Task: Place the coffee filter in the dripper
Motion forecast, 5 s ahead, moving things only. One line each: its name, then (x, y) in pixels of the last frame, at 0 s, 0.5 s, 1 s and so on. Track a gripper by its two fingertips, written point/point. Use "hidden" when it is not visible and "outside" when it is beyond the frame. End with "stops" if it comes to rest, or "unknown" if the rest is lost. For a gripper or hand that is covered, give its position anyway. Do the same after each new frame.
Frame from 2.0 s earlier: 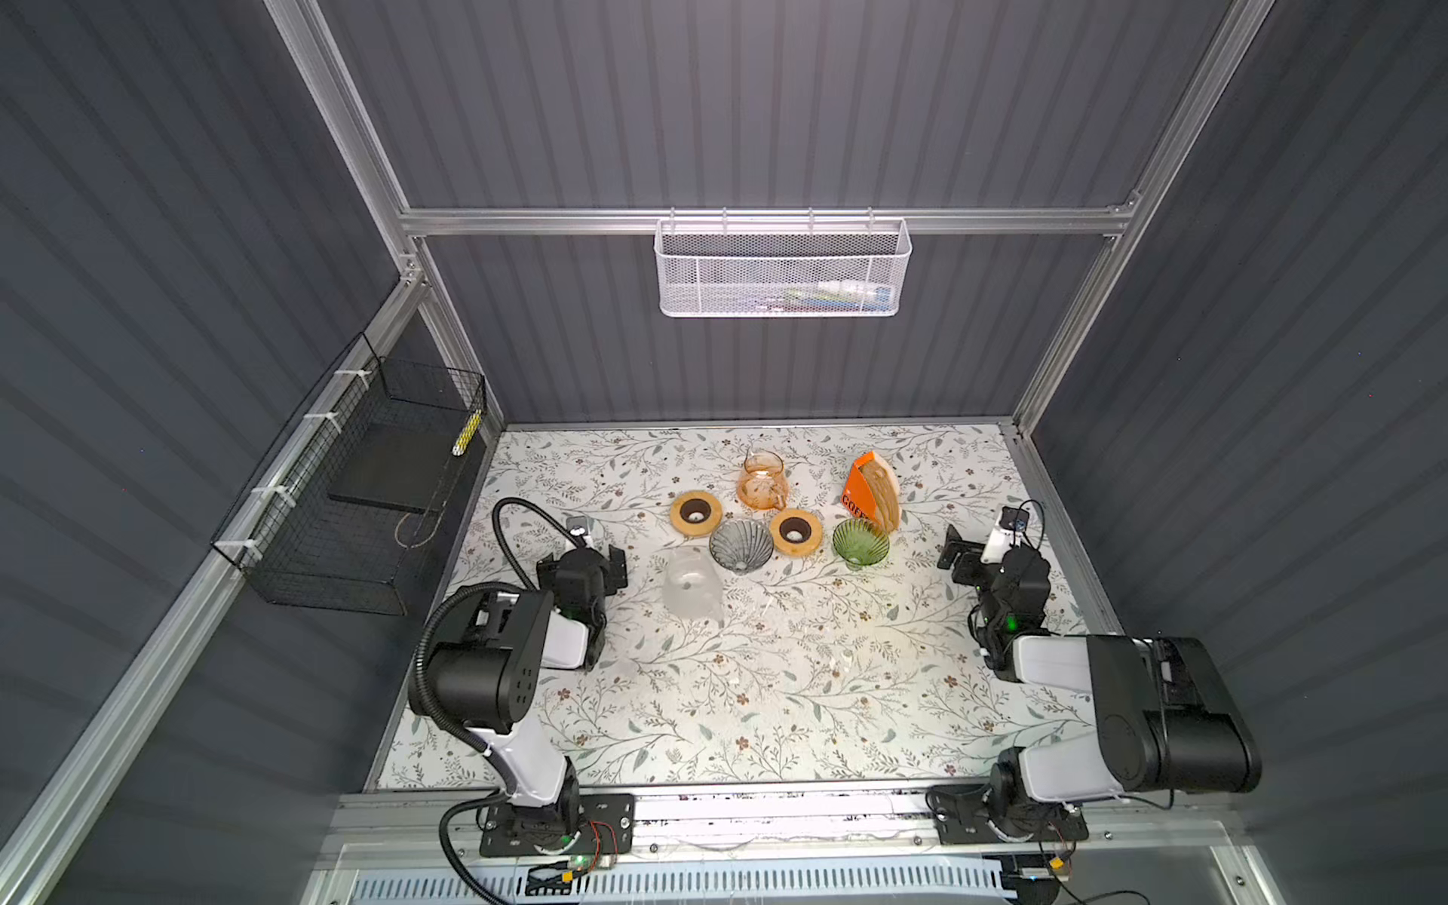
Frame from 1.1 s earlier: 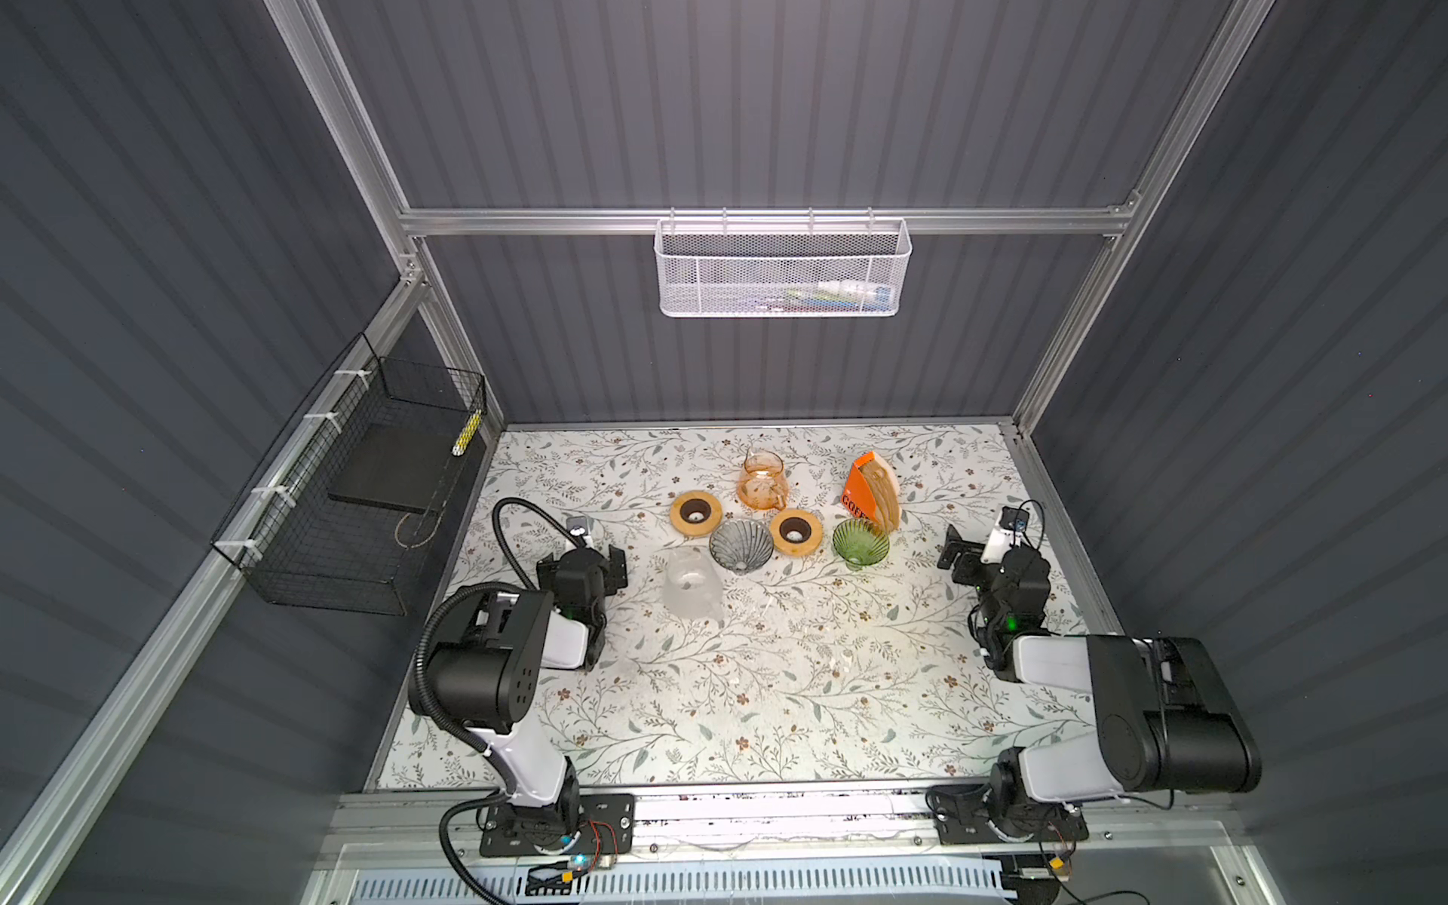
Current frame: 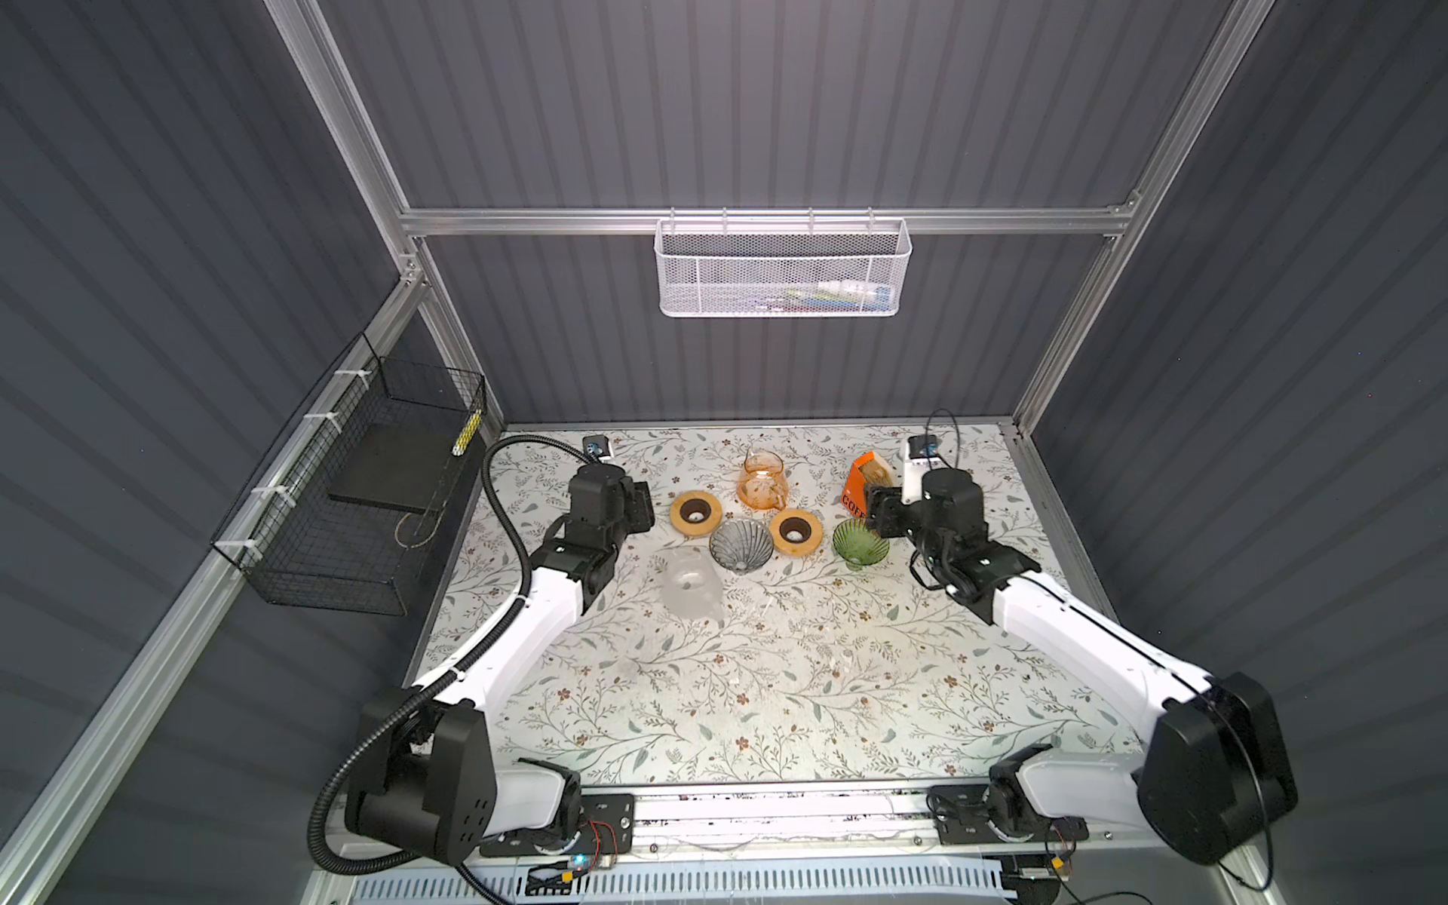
robot's left gripper: (603, 492)/(642, 486) (627, 513)/(664, 505) (632, 515)/(668, 506) (634, 512)/(670, 504) (634, 509)/(670, 501) (633, 509)/(669, 501) (633, 511)/(669, 503) (632, 510)/(668, 503) (627, 507)/(664, 499) stops
robot's right gripper: (868, 486)/(909, 484) (784, 489)/(813, 484) (771, 495)/(792, 491) (769, 495)/(785, 492) (770, 493)/(782, 491) (769, 491)/(780, 489) (772, 495)/(780, 494) (773, 496)/(779, 495) (774, 492)/(780, 490) (780, 492)/(787, 491) (793, 499)/(800, 497)

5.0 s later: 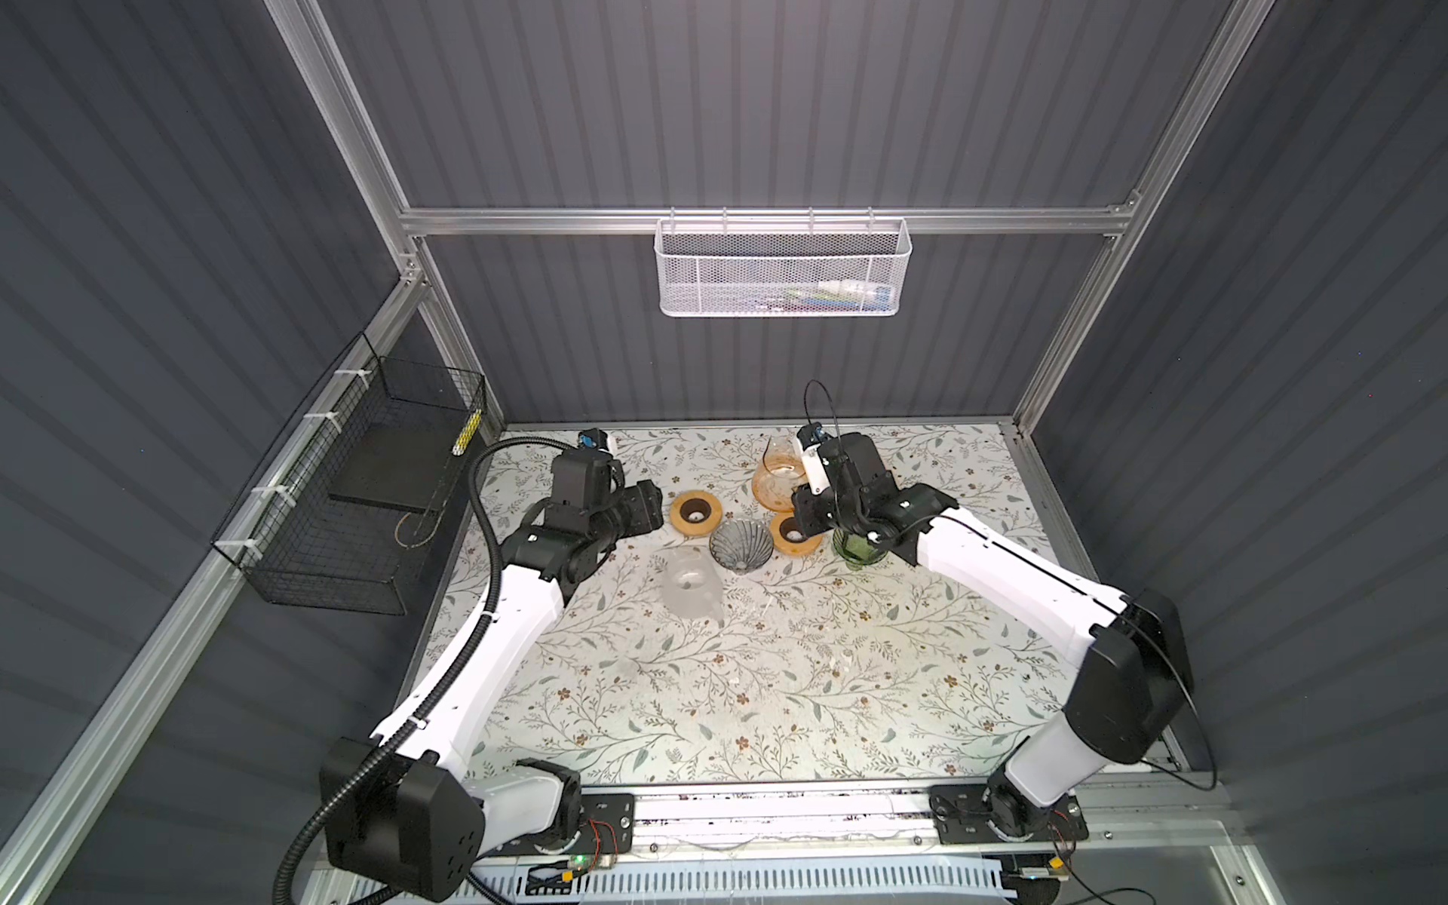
orange glass carafe: (781, 477) (792, 537) (790, 608) (770, 654) (723, 683) (704, 691) (685, 699) stops
robot's right gripper: (793, 499)/(800, 497) (813, 561)/(821, 557) (815, 634)/(822, 629) (793, 677)/(800, 671) (738, 703)/(743, 696) (709, 719)/(714, 712) (703, 722)/(708, 715) (700, 721)/(706, 713) (704, 722)/(715, 706) (716, 713)/(730, 696) (726, 699)/(741, 682)

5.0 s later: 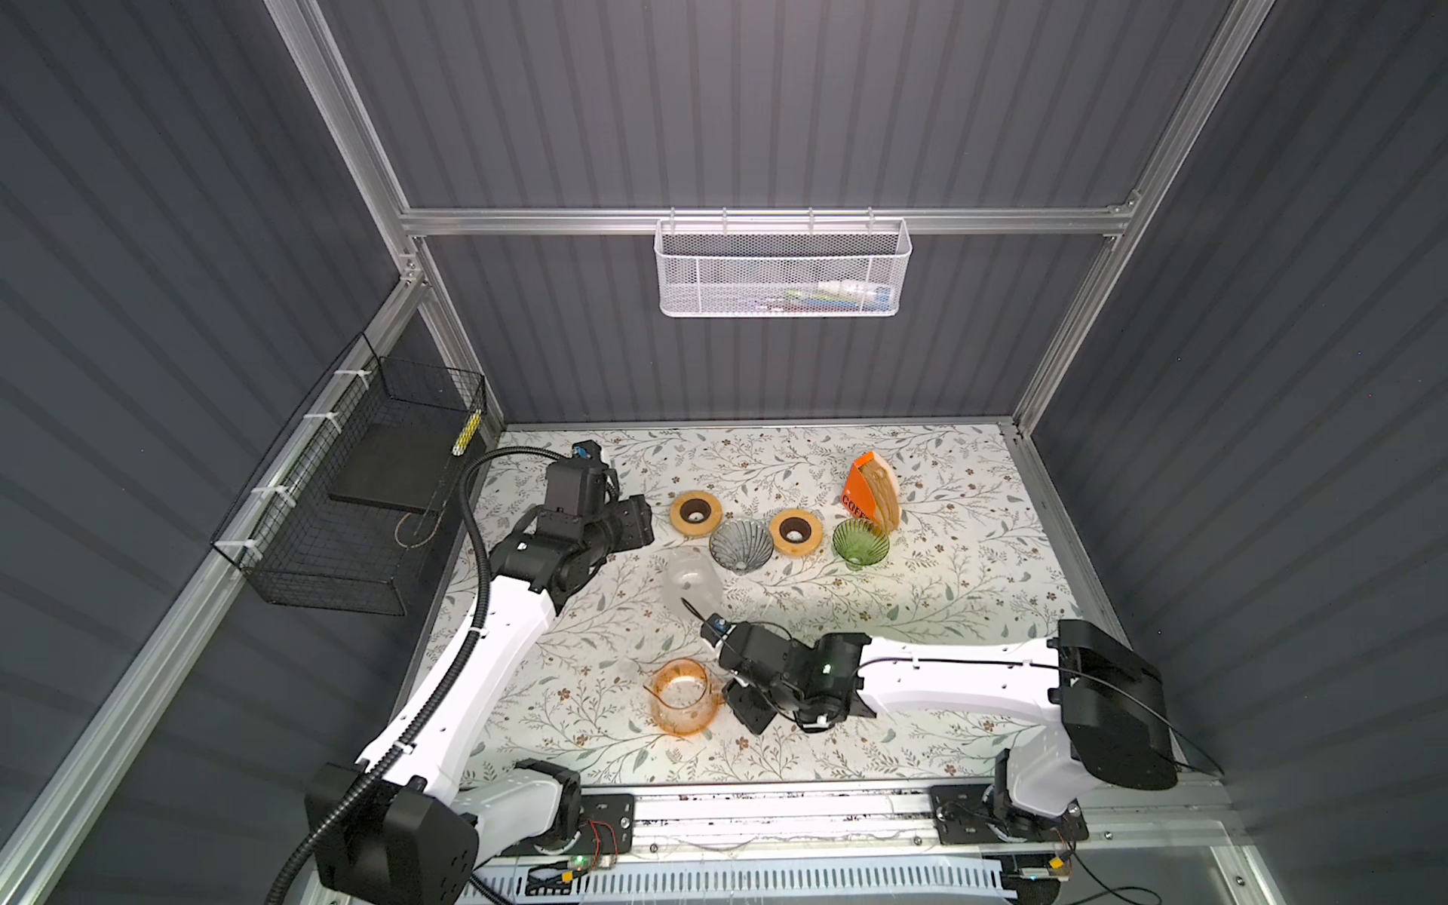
robot's left gripper: (608, 519)/(649, 511) (630, 528)/(667, 521) (638, 509)/(675, 501) stops
robot's right gripper: (726, 699)/(741, 682) (762, 612)/(780, 604) (789, 510)/(811, 507) (794, 505)/(816, 504) (789, 511)/(814, 509) (794, 519)/(818, 515) (794, 527)/(818, 523) (793, 524)/(815, 520) (794, 526)/(815, 522) (790, 527)/(809, 523) (787, 537)/(807, 532)

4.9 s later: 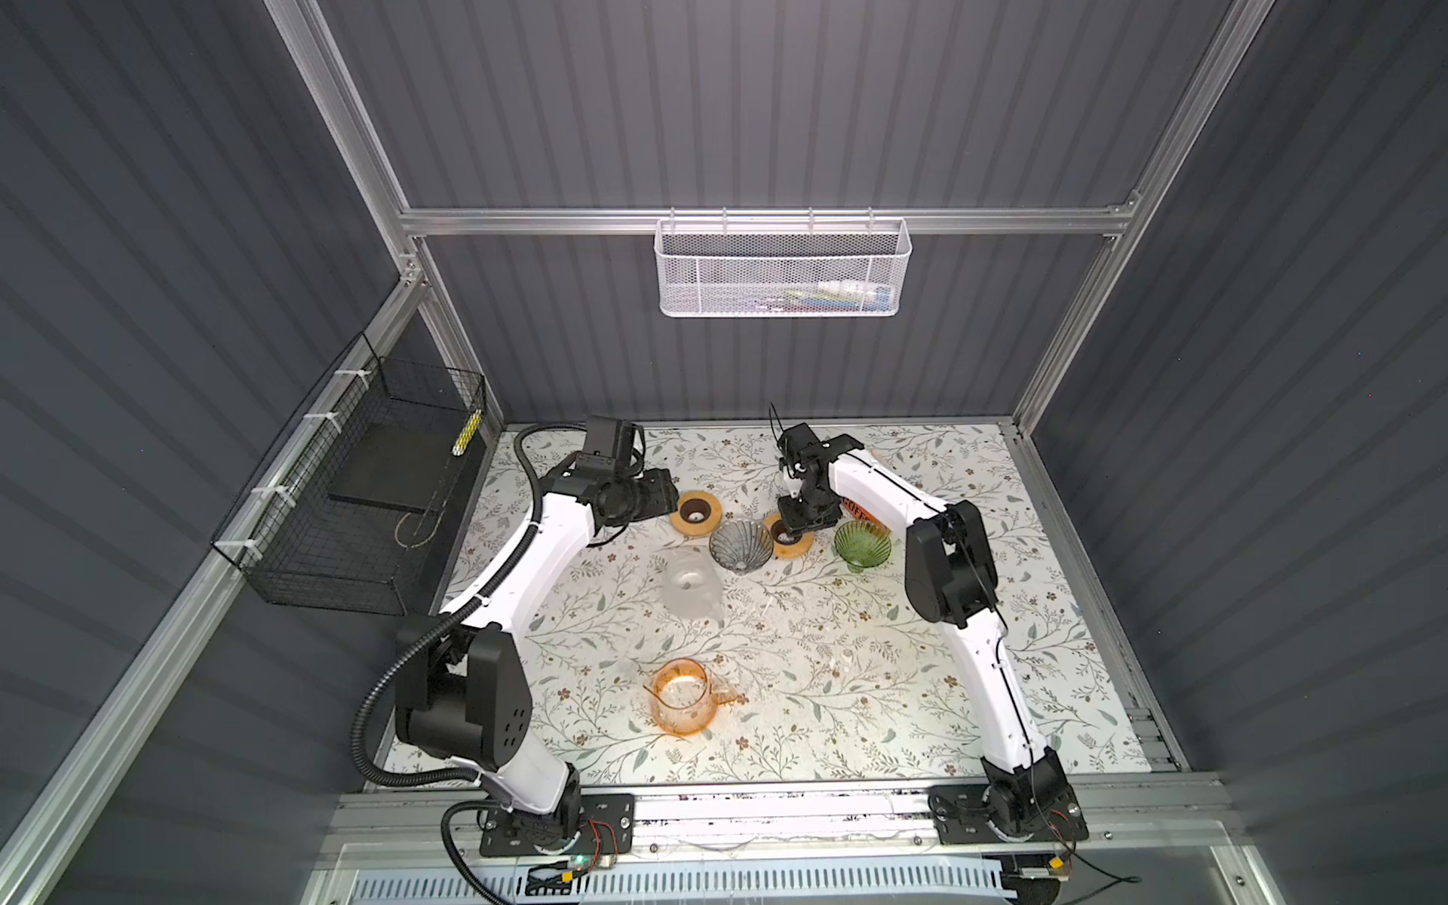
wooden ring holder: (785, 534) (787, 531) (791, 505) (789, 499) (738, 563) (710, 620) (690, 660) (682, 677) stops
robot's left gripper: (642, 504)/(676, 495) (642, 503)/(675, 494) (634, 493)/(669, 483) (614, 509)/(652, 499) (591, 558)/(629, 546) (569, 597)/(609, 582) (567, 591)/(606, 575) stops
robot's right gripper: (786, 536)/(807, 530) (791, 536)/(805, 532) (797, 501)/(813, 497) (803, 491)/(820, 487) (745, 559)/(761, 548) (713, 618)/(729, 605) (695, 665)/(710, 651) (688, 673)/(703, 659) stops

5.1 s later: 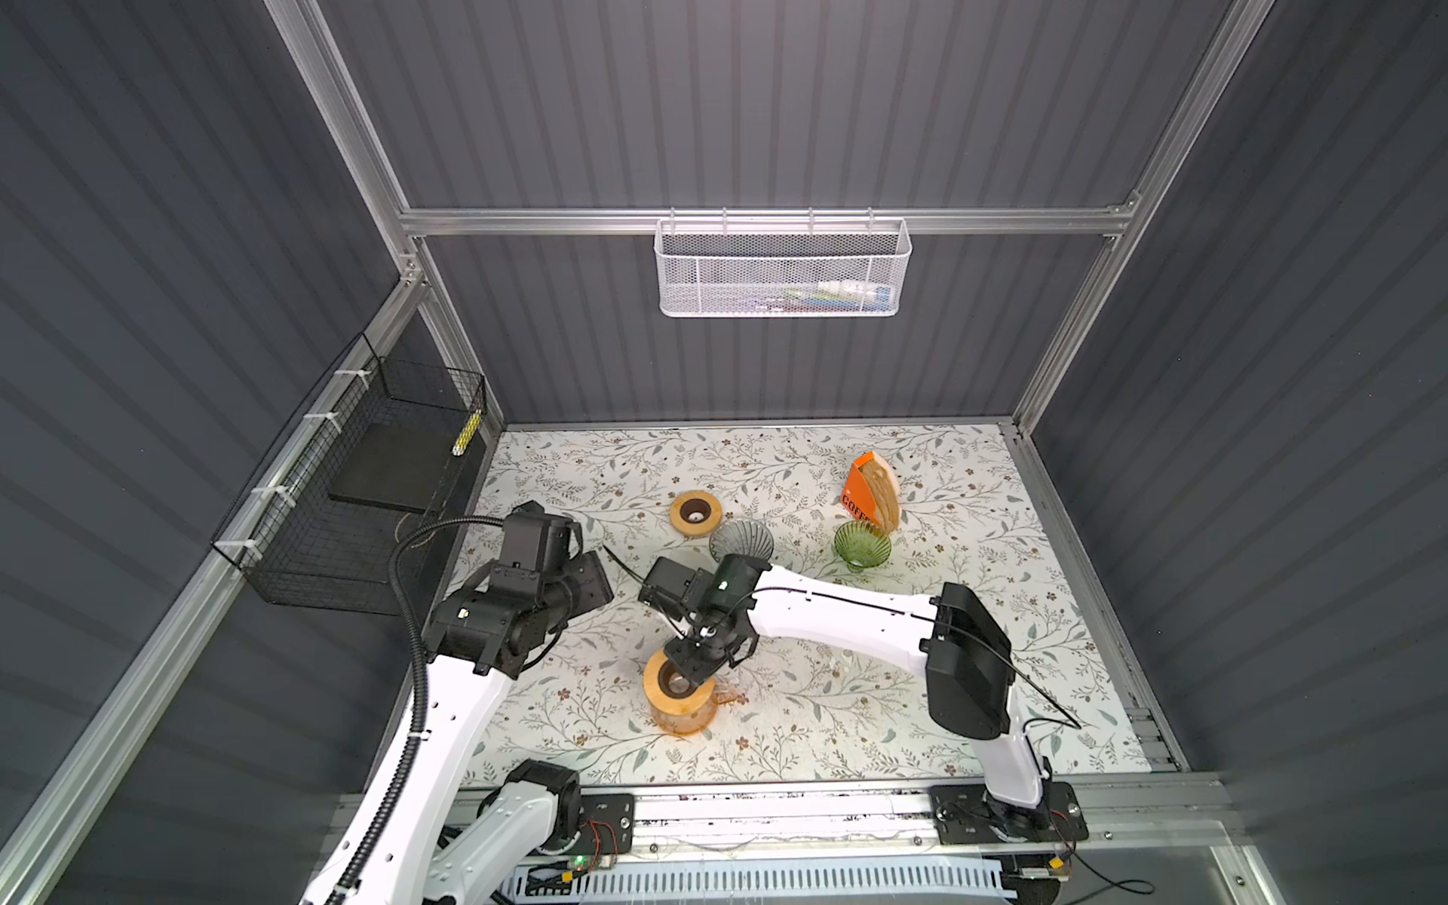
robot's left gripper: (561, 590)/(601, 573) (560, 590)/(601, 573) (560, 590)/(601, 573) (571, 581)/(611, 565) (602, 555)/(639, 541) (631, 542)/(664, 532) (653, 521)/(685, 513) (661, 506)/(691, 500) stops
robot's right gripper: (686, 675)/(701, 661) (685, 676)/(703, 660) (682, 674)/(702, 656) (687, 649)/(708, 632) (759, 588)/(783, 579) (827, 553)/(852, 552) (871, 547)/(897, 551) (873, 553)/(896, 559) (874, 550)/(892, 555) (873, 550)/(885, 553) (876, 545)/(877, 545)

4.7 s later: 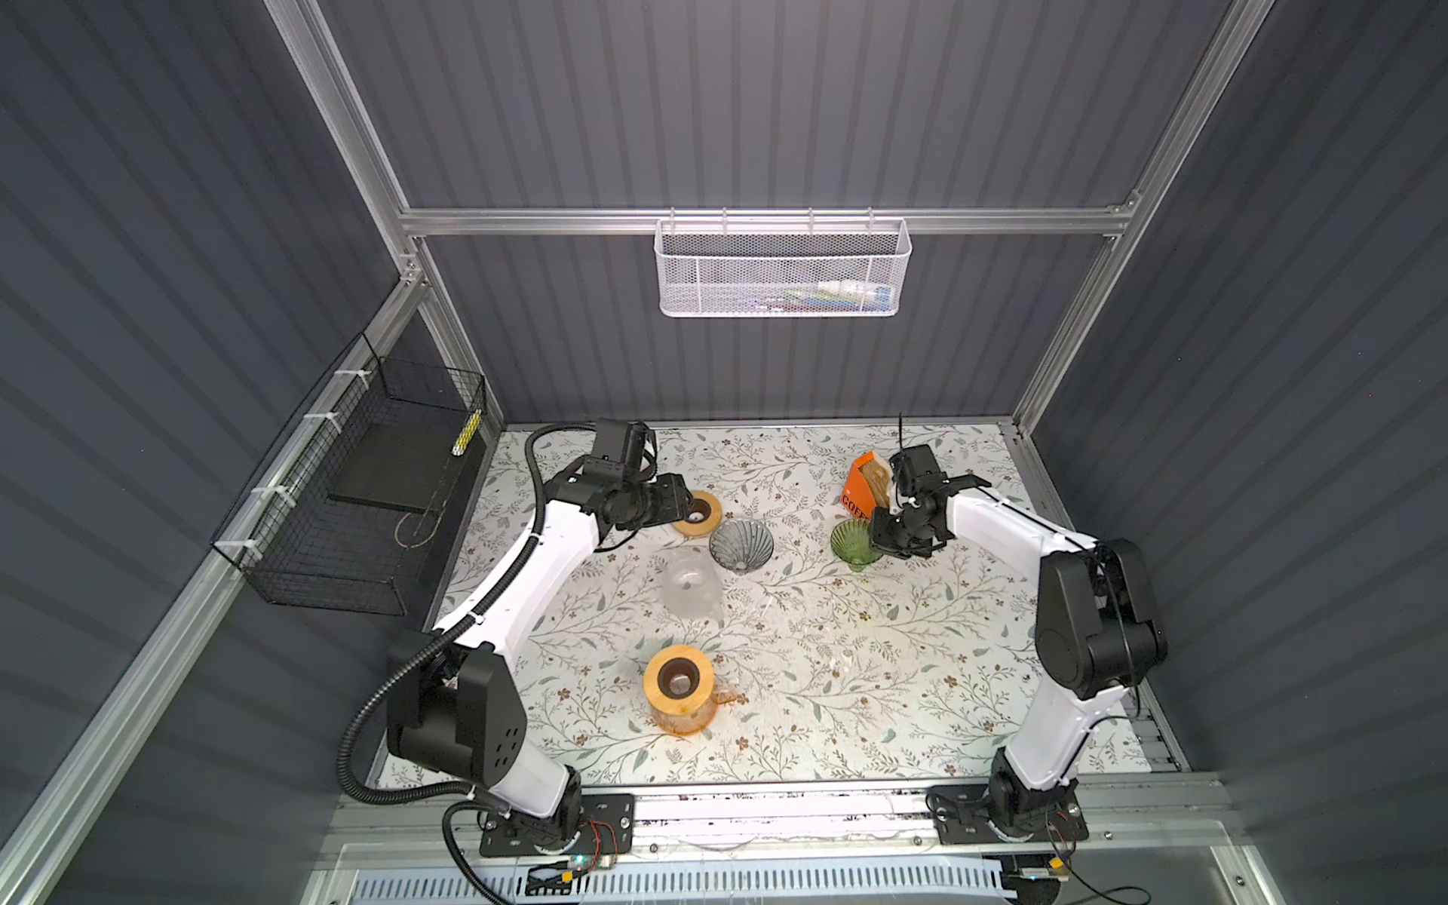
green ribbed dripper: (858, 541) (858, 533) (821, 543) (762, 570) (718, 619) (688, 647) (677, 652) (677, 655) stops
robot's left gripper: (662, 507)/(693, 501) (647, 509)/(677, 502) (607, 551)/(640, 540) (588, 593)/(621, 581) (576, 635)/(610, 624) (582, 645)/(614, 634) (595, 645)/(625, 636) (612, 646)/(636, 640) (627, 647)/(646, 643) (633, 659)/(647, 656) (639, 666)/(648, 664)
robot's right gripper: (875, 549)/(879, 550) (879, 542)/(880, 543) (845, 544)/(847, 544) (780, 567)/(782, 567) (731, 617)/(733, 616) (701, 639)/(703, 639) (695, 646)/(697, 645) stops

